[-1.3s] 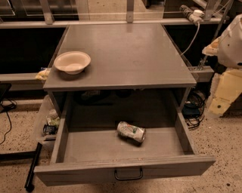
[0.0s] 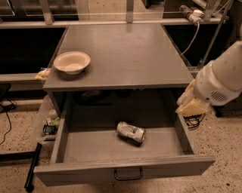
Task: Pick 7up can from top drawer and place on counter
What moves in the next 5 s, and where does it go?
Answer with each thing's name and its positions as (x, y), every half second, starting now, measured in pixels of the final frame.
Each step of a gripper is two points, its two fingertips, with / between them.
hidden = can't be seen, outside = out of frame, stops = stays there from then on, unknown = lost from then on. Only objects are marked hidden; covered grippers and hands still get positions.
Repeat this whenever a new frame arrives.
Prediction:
silver 7up can: (131, 132) (131, 132) (131, 132) (131, 132) (131, 132) (131, 132) (131, 132) (131, 132) (131, 132) (133, 132) (139, 130)
robot gripper with yellow fingers: (176, 112)/(177, 103) (155, 121)/(157, 118) (143, 123)/(144, 119) (142, 126)/(143, 122) (138, 130)/(143, 120) (133, 136)/(142, 116) (127, 141)/(141, 112) (125, 144)/(141, 110) (123, 146)/(138, 113) (124, 142)/(135, 119) (128, 136)/(136, 119)

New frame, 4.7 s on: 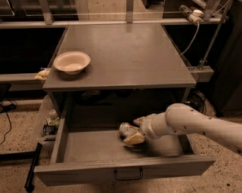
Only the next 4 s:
silver 7up can: (133, 133) (141, 129) (147, 119) (149, 99) (148, 83) (141, 74) (130, 60) (125, 57) (125, 57)
robot gripper with yellow fingers: (124, 141)/(134, 121) (130, 134)/(137, 118) (134, 123)/(140, 108) (134, 103)/(140, 88) (133, 87)/(138, 72) (128, 73)/(132, 64) (120, 57)/(122, 51) (117, 54)/(119, 48) (118, 53)/(120, 47)

